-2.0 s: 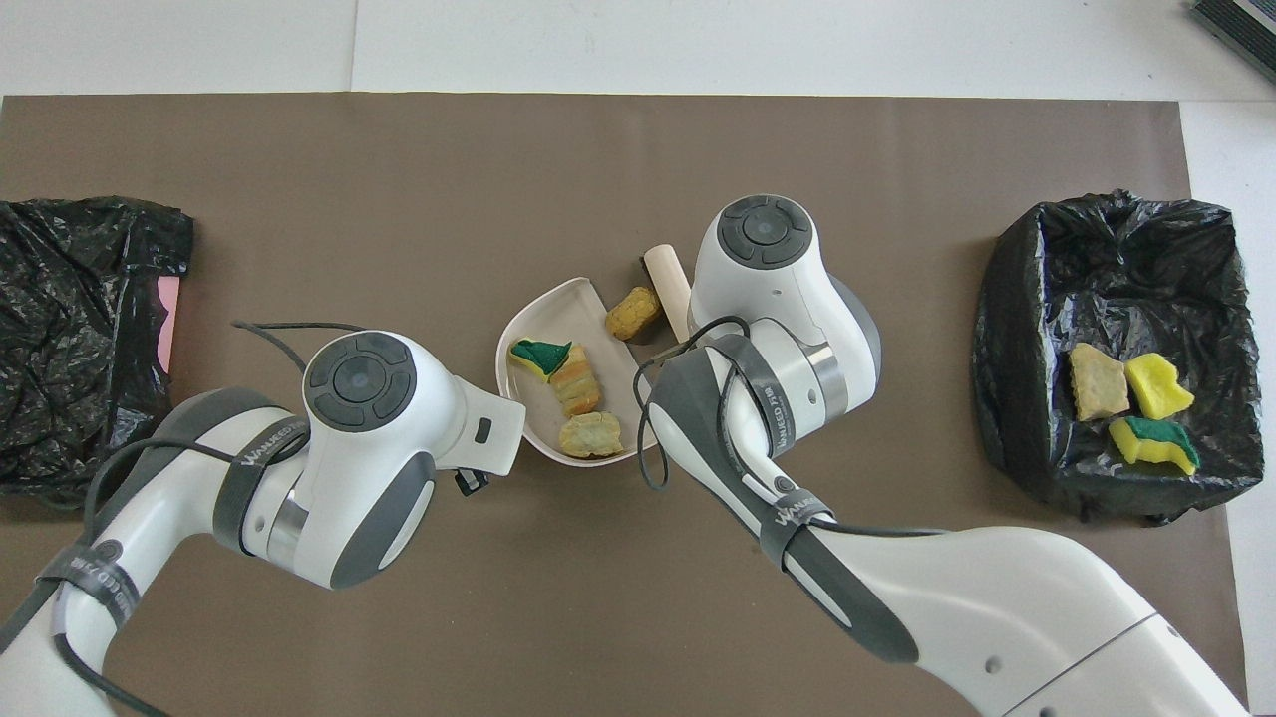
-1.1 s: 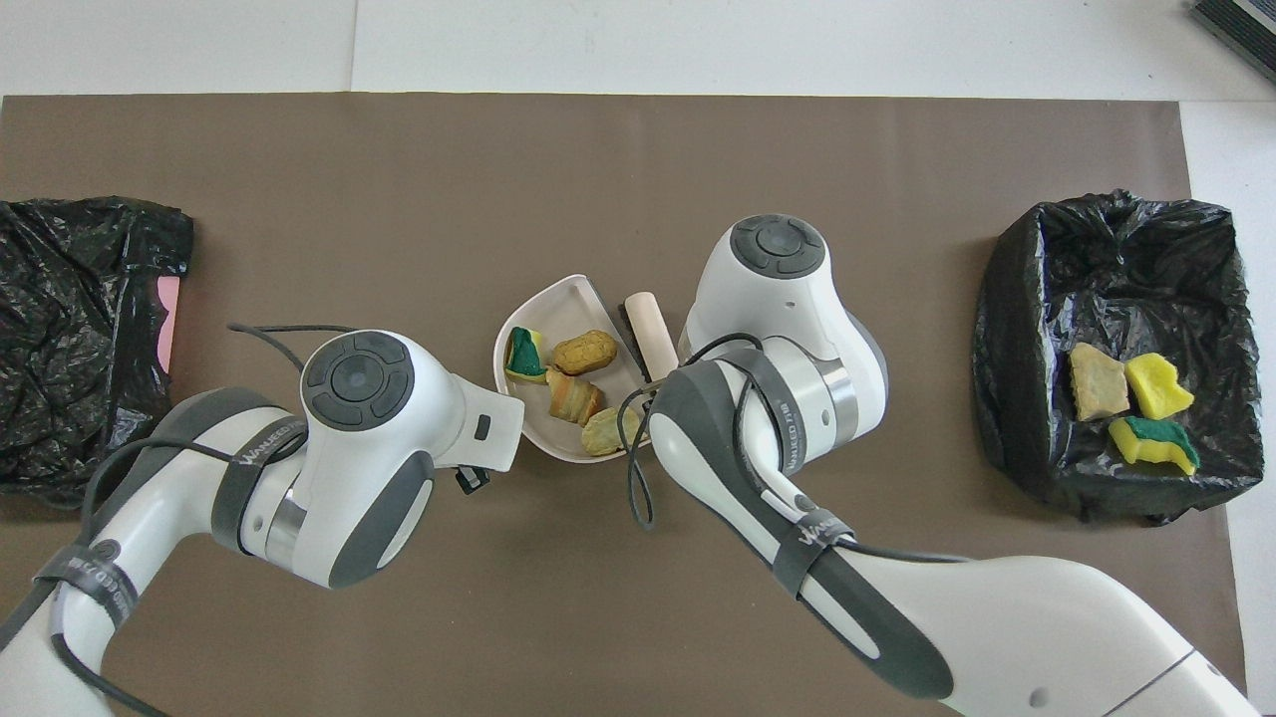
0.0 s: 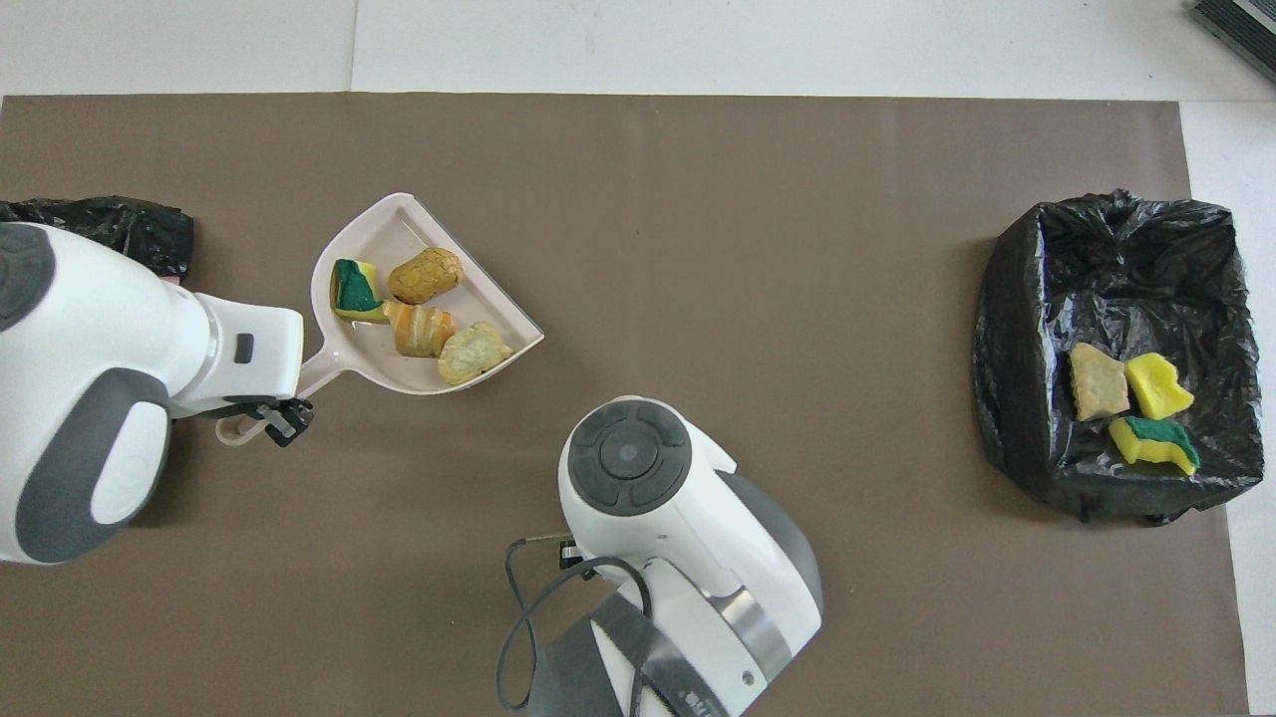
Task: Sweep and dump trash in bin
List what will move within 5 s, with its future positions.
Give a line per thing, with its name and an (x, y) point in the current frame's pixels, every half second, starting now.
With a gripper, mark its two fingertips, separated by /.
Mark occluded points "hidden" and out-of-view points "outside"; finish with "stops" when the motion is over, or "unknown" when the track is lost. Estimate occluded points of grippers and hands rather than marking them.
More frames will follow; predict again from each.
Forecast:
beige dustpan: (409, 307) (208, 282) (66, 361) (10, 406) (7, 426) (6, 428) hidden (48, 268) (132, 155) (311, 188) (526, 222)
brown nugget: (425, 275) (261, 229) hidden hidden (50, 309) (69, 297) (78, 301) hidden (78, 301) hidden (78, 301)
green and yellow sponge piece: (357, 289) (185, 253) hidden hidden hidden hidden (10, 289) hidden hidden hidden (10, 289)
orange striped bread piece: (419, 329) (257, 289) hidden hidden (10, 384) (15, 363) (16, 353) hidden (16, 353) hidden (16, 353)
pale yellow food piece: (473, 353) (278, 319) (80, 385) hidden (58, 392) (63, 374) (54, 374) (54, 374) (54, 374) hidden (54, 374)
robot's left gripper: (297, 406)/(277, 386) (62, 393)/(38, 373) outside outside outside outside outside outside (1, 304)/outside (301, 309)/(269, 308) (514, 338)/(488, 335)
robot's right gripper: (650, 564)/(628, 565) (577, 614)/(556, 616) (579, 623)/(545, 625) (620, 587)/(535, 590) (726, 515)/(628, 526) (877, 417)/(776, 423) (1030, 367)/(926, 368) (1186, 335)/(1081, 342) (1257, 327)/(1146, 316) (1253, 335)/(1143, 324) (1254, 339)/(1143, 329)

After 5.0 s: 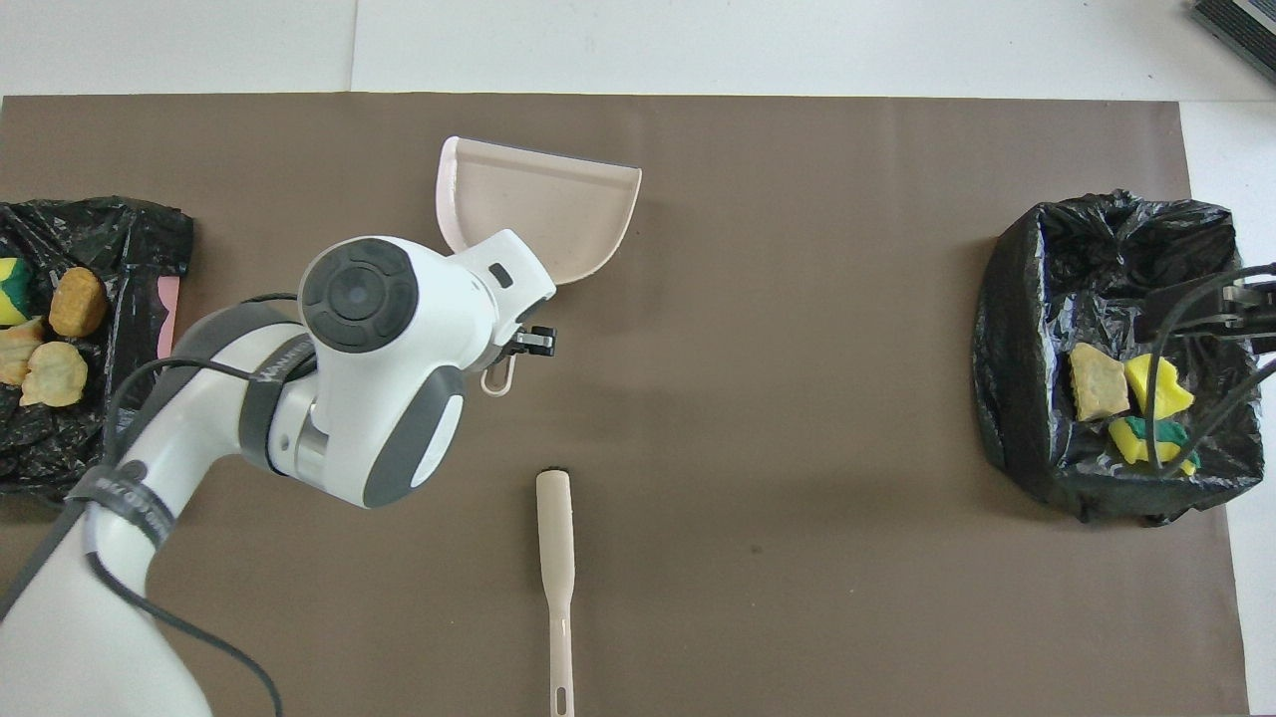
beige dustpan: (534, 223) (597, 262) (599, 273) (597, 280) stops
robot's left gripper: (520, 340)/(495, 336) (583, 369)/(559, 366) (588, 381)/(563, 378) (594, 361)/(531, 363) (479, 304)/(403, 316) (320, 333)/(234, 342) (180, 344)/(84, 347) (70, 302)/outside (62, 297)/outside (48, 323)/outside (57, 338)/outside

